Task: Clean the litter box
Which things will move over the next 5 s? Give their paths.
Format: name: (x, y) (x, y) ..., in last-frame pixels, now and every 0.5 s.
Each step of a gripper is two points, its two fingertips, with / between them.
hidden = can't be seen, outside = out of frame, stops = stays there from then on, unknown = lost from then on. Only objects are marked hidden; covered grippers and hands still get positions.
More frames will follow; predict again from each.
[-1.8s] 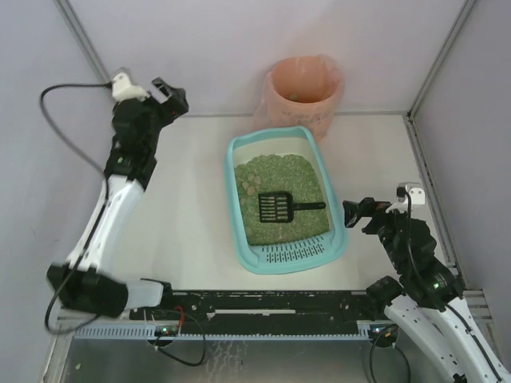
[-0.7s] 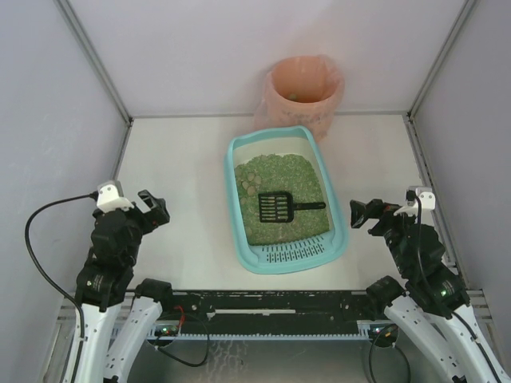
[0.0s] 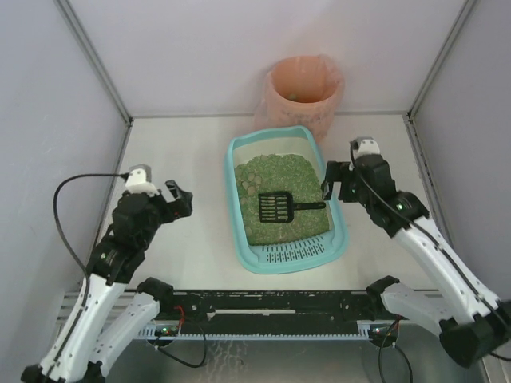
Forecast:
teal litter box: (285, 200) (287, 199) (293, 200) stops
black slotted scoop: (284, 207) (285, 207) (291, 207) (293, 207) (293, 207) (293, 207) (293, 207) (293, 207) (292, 204) (290, 200) (288, 195)
robot's left gripper: (163, 200)/(191, 194) (207, 193)/(233, 189) (214, 195)/(239, 193) (219, 194)/(244, 193) (220, 193)/(245, 192) (203, 191)/(230, 190) (202, 193)/(229, 192) (203, 194)/(230, 193) (203, 194)/(230, 193) (203, 193)/(230, 192) (200, 190)/(227, 190)
robot's right gripper: (325, 185)/(353, 184) (313, 165)/(332, 164) (324, 167)/(338, 166) (327, 163)/(337, 163) (323, 160)/(337, 158) (299, 191)/(309, 186) (300, 203)/(310, 196) (303, 207)/(311, 202) (306, 208)/(313, 203) (308, 206)/(310, 205) (305, 196)/(308, 195)

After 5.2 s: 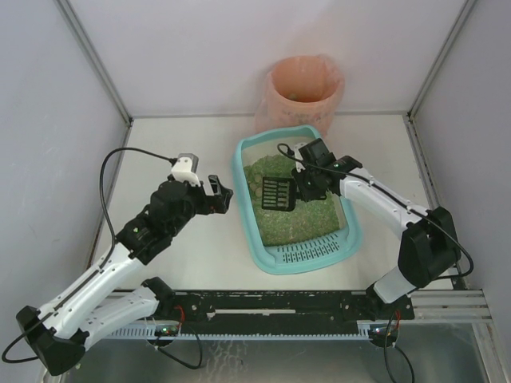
black slotted scoop: (287, 194) (285, 163) (292, 152) (296, 150) (301, 145) (306, 141) (301, 143) (299, 144) (298, 144) (289, 136) (263, 114)
robot's left gripper: (204, 190)/(231, 191) (208, 184)/(234, 186) (234, 184)/(259, 191) (260, 163)/(290, 165) (274, 168)/(302, 167) (274, 191)/(300, 199) (280, 176)/(303, 189) (294, 167)/(312, 179) (304, 170)/(308, 172) (303, 166)/(303, 167) (291, 139)/(291, 139)
robot's right gripper: (303, 197)/(305, 196) (302, 173)/(304, 173) (304, 169)/(306, 169) (308, 169)/(310, 170) (310, 166)/(312, 167) (313, 162)/(315, 163) (306, 164)/(307, 166) (302, 167)/(303, 168) (301, 167)/(303, 168) (310, 165)/(316, 170) (325, 176)/(332, 181)

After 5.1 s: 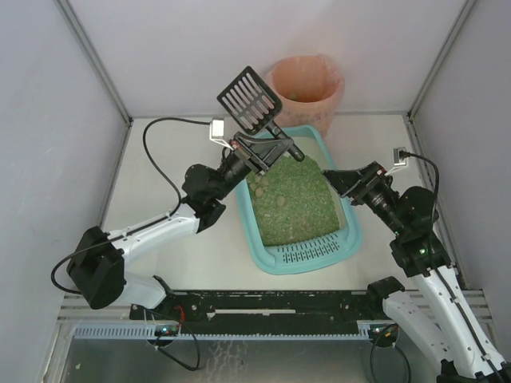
black slotted scoop: (255, 108) (254, 110) (259, 115) (264, 116) (274, 116) (297, 136) (293, 154) (290, 165) (286, 166) (285, 168) (287, 170)
robot's left gripper: (291, 138)/(291, 138) (290, 141)/(290, 141) (294, 147)/(294, 147) (292, 150)/(292, 150) (282, 179)/(283, 181) (240, 168)/(255, 178) (262, 174)/(271, 192) (287, 178)/(289, 194) (293, 179)/(293, 195) (294, 179)/(294, 192) (295, 182)/(295, 188)
robot's right gripper: (324, 170)/(331, 174) (310, 165)/(317, 160) (300, 163)/(303, 159) (296, 164)/(296, 164) (306, 159)/(306, 159) (317, 171)/(317, 171) (315, 186)/(316, 186) (315, 193)/(315, 193) (313, 197)/(313, 196) stops

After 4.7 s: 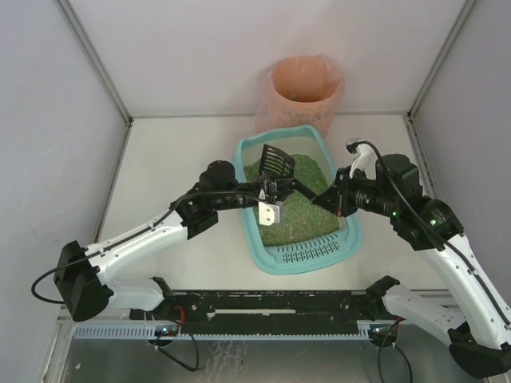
black slotted scoop: (284, 170) (288, 171) (288, 173) (288, 171) (288, 170) (289, 171) (288, 174) (287, 172) (286, 172) (296, 175) (307, 181)
robot's left gripper: (295, 180)/(295, 191) (294, 185)/(294, 185) (295, 181)/(295, 181) (296, 176)/(296, 176) (297, 175)/(298, 175) (297, 177)/(297, 177) (299, 181)/(299, 181) (298, 179)/(298, 180) (295, 173)/(299, 184) (258, 166)/(280, 193) (201, 189)/(228, 191)
robot's right gripper: (314, 200)/(314, 200) (315, 199)/(315, 199) (321, 191)/(333, 187) (327, 182)/(345, 179) (322, 177)/(337, 175) (314, 168)/(327, 166) (307, 169)/(314, 169) (303, 171)/(310, 170) (303, 173)/(304, 173) (313, 169)/(315, 169) (315, 171)/(317, 171)

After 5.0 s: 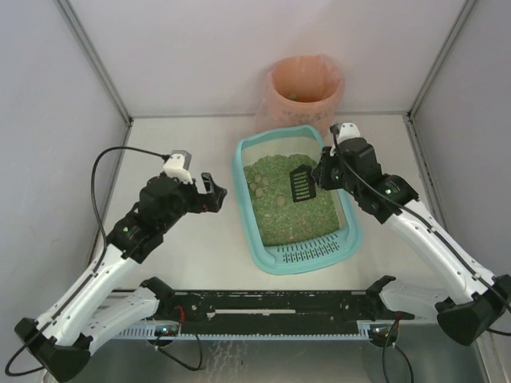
black slotted scoop: (307, 181) (311, 188) (306, 194) (297, 194) (287, 196) (287, 193) (294, 188) (304, 186) (307, 186) (307, 184) (306, 173)
round beige litter clump: (280, 201) (280, 201) (280, 201) (276, 199) (272, 200) (275, 195) (285, 188) (294, 186) (295, 188) (292, 183) (296, 177)
robot's left gripper: (199, 189)/(226, 191) (176, 206)/(205, 200) (160, 201)/(191, 196) (161, 201)/(192, 196) (161, 200)/(192, 196) (162, 202)/(193, 198) (162, 201)/(193, 197) (166, 196)/(195, 192) (168, 190)/(197, 185) (161, 191)/(191, 184) (155, 192)/(185, 184)
robot's right gripper: (315, 172)/(317, 172) (315, 177)/(317, 177) (313, 183)/(314, 183) (303, 185)/(305, 185) (289, 186)/(290, 187) (298, 186)/(299, 187) (320, 185)/(320, 186) (330, 186)/(330, 186) (335, 185)/(335, 186) (331, 185)/(331, 186) (334, 173)/(334, 174)

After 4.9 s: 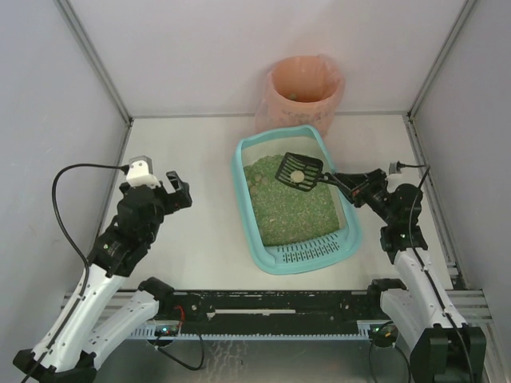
black slotted scoop: (306, 173) (306, 174) (306, 175) (306, 174) (311, 172) (310, 173) (317, 142) (330, 96) (329, 60) hidden (310, 77)
round beige litter clump: (297, 176) (293, 178) (292, 172) (301, 164) (304, 167) (301, 177) (307, 148) (318, 101) (317, 66) hidden hidden
robot's right gripper: (333, 175)/(333, 176) (335, 174)/(335, 175) (337, 174)/(337, 175) (336, 174)/(336, 175) (335, 174)/(335, 175) (336, 174)/(336, 175) (341, 167)/(341, 168) (357, 104)/(357, 105) (339, 56)/(341, 57) (314, 57)/(316, 56) (313, 74)/(315, 74)

